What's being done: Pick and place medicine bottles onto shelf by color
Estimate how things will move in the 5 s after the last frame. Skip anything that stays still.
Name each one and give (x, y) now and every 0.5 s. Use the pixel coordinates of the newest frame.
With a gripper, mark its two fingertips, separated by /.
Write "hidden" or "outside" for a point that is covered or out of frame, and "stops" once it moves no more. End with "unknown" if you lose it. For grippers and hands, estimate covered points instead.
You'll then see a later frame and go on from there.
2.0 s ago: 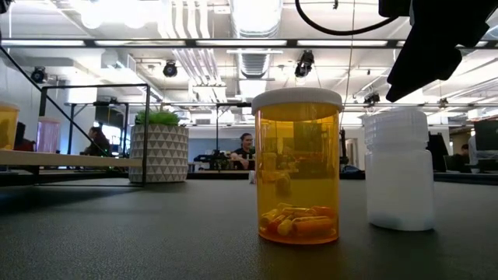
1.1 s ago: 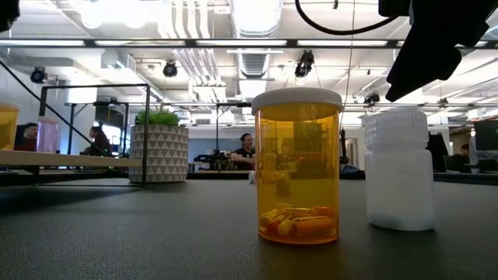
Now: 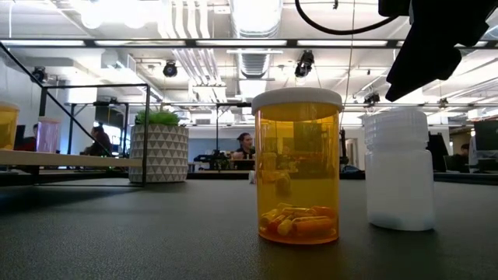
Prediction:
right gripper: (390, 101)/(388, 81) (390, 101)/(388, 81) (390, 101)/(388, 81) (390, 101)/(388, 81) (390, 101)/(388, 81) (390, 101)/(388, 81) (390, 101)/(388, 81) (390, 101)/(388, 81) (390, 101)/(388, 81) (390, 101)/(388, 81) (370, 82)/(366, 54)

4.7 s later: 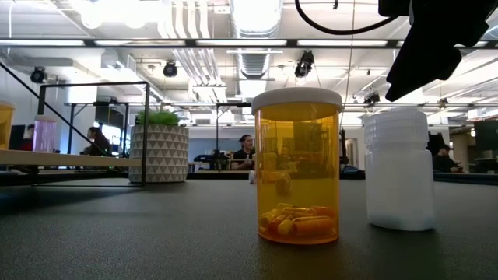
right gripper: (390, 101)/(388, 81) (356, 69)/(351, 36) (323, 54)/(313, 18) (308, 70)/(291, 47) (327, 99)/(318, 87) (360, 135)/(377, 132) (383, 160)/(415, 163) (390, 166)/(422, 172) (391, 171)/(424, 178) (383, 172)/(418, 178) (381, 173)/(416, 178)

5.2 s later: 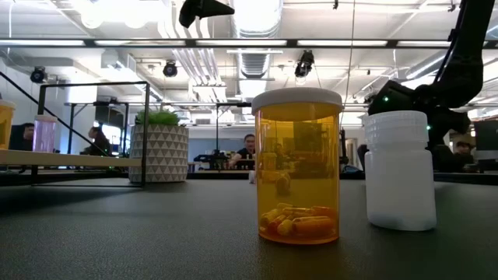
left gripper: (234, 12)/(240, 0) (231, 26)/(240, 12) (230, 29)/(240, 14) (230, 29)/(239, 14) (229, 30)/(239, 16) (229, 31)/(238, 17) (229, 31)/(238, 18) (228, 31)/(238, 19) (227, 32)/(237, 20) stops
right gripper: (381, 173)/(416, 178) (391, 169)/(420, 175) (394, 167)/(421, 173) (393, 166)/(416, 171) (393, 164)/(406, 168) (395, 164)/(405, 168) (394, 164)/(404, 168) stops

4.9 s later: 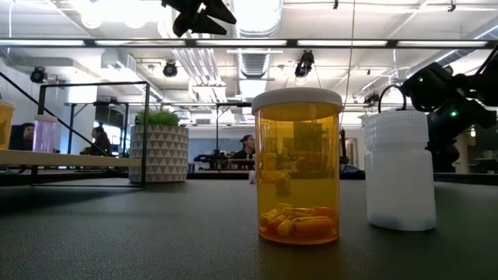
pink pill bottle with white cap: hidden hidden hidden hidden hidden hidden hidden (304, 55) (284, 28) hidden hidden
left gripper: (226, 33)/(236, 22) (226, 33)/(235, 23) (226, 33)/(235, 23) (225, 34)/(234, 25) (225, 34)/(234, 25) (226, 35)/(235, 25) (231, 33)/(238, 20) (243, 25)/(247, 8) (257, 8)/(256, 0) outside outside
right gripper: (391, 162)/(401, 166) (391, 162)/(401, 166) (391, 162)/(401, 166) (389, 162)/(400, 166) (388, 163)/(400, 167) (380, 160)/(390, 162) (341, 144)/(340, 138) (313, 91)/(306, 83) (286, 31)/(279, 22) outside outside

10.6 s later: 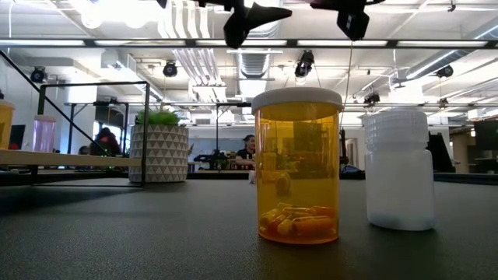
pink pill bottle with white cap: hidden (299, 0) (298, 0) (299, 0) (261, 43) (146, 71) (88, 104) (82, 128) (66, 134) stops
left gripper: (292, 12)/(285, 0) (293, 7)/(288, 0) (295, 3)/(291, 0) (296, 1)/(292, 0) (258, 51)/(266, 33) (140, 75)/(153, 68) (91, 101)/(83, 100) (84, 125)/(75, 122) (67, 135)/(58, 130) (68, 138)/(56, 131) (69, 116)/(59, 116)
right gripper: (310, 5)/(311, 0) (303, 6)/(304, 0) (303, 5)/(305, 0) (306, 5)/(308, 0) (335, 14)/(335, 0) (335, 24)/(334, 6) stops

